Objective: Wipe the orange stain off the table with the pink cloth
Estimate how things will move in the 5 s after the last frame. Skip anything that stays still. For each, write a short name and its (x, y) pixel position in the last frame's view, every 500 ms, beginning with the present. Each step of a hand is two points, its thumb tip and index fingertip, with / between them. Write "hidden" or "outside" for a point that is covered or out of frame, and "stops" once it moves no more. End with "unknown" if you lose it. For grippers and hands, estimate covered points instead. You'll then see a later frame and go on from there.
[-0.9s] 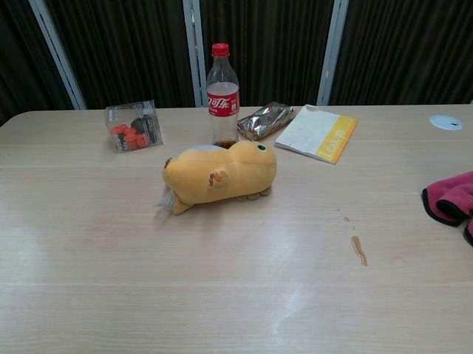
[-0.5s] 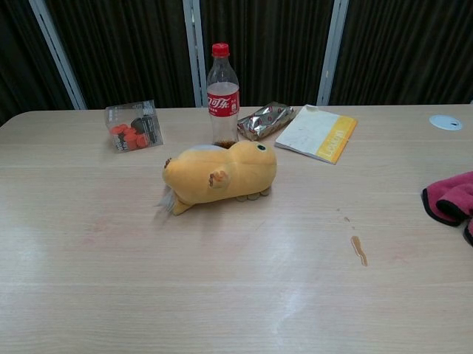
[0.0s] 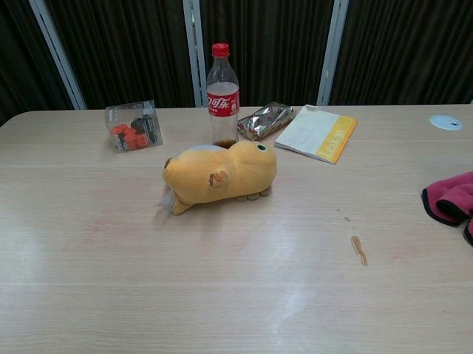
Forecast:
pink cloth with black trim: (455, 204) (455, 204) (455, 204) (455, 204) (455, 205) (448, 214) (411, 247) (369, 283) (380, 252) (427, 224) (441, 218)
five-fingered robot hand: outside outside outside outside outside (466, 211)/(468, 190) (422, 238)/(422, 216) (362, 280)/(361, 257) (374, 246)/(373, 225) (435, 211)/(435, 192) (456, 208)/(458, 189)

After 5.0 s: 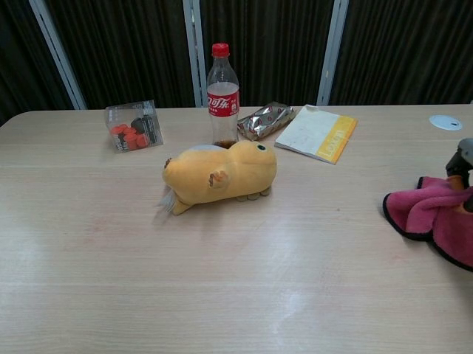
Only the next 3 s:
pink cloth with black trim: (441, 218) (363, 245) (379, 207) (425, 179) (429, 198) (428, 204) (428, 204)
five-fingered robot hand: (456, 208)/(458, 189) (371, 232)/(373, 210) (392, 192)/(396, 170) (442, 147)/(435, 118) (468, 152)/(451, 79) outside outside

